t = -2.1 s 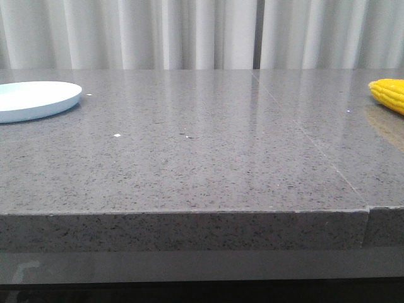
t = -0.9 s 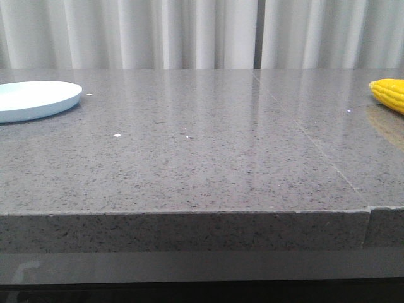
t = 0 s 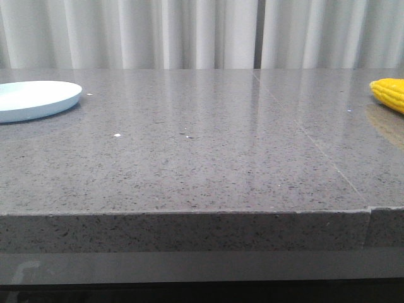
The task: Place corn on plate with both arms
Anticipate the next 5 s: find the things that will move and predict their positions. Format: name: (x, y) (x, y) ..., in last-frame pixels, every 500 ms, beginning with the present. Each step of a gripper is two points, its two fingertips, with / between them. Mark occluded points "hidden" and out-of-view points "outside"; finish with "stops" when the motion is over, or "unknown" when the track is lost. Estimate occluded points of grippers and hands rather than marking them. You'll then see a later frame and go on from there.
light blue plate: (33, 101) (33, 101) (33, 101) (33, 101) (33, 101) (38, 92) (56, 72) (142, 63) (179, 78) (184, 109) (186, 113)
robot's left gripper: outside outside outside outside outside outside outside (97, 38)/(98, 37) (126, 53)/(127, 53) (121, 83)/(142, 77) (101, 16)/(131, 11)

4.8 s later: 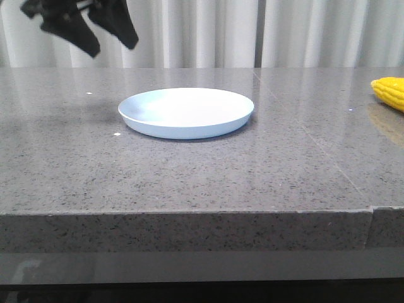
yellow corn cob: (391, 94) (391, 94) (391, 94) (391, 94) (391, 94) (391, 94) (391, 94) (391, 92) (373, 83) (287, 77) (201, 70)
robot's left gripper: (101, 43)/(129, 35) outside outside outside outside outside outside stops
robot's right gripper: outside outside outside outside outside outside outside (392, 100)/outside (390, 79)/outside (252, 27)/(280, 36) (180, 60)/(207, 72)

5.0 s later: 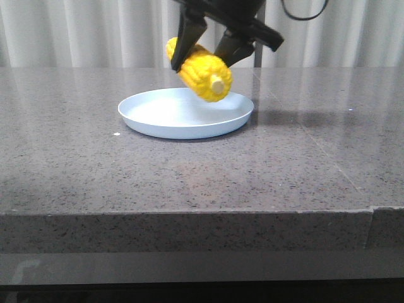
yellow corn cob: (199, 70) (195, 90) (191, 100) stops
robot's right gripper: (180, 60)/(207, 72) (175, 84)/(201, 94) (179, 59)/(219, 69) outside outside outside outside outside stops

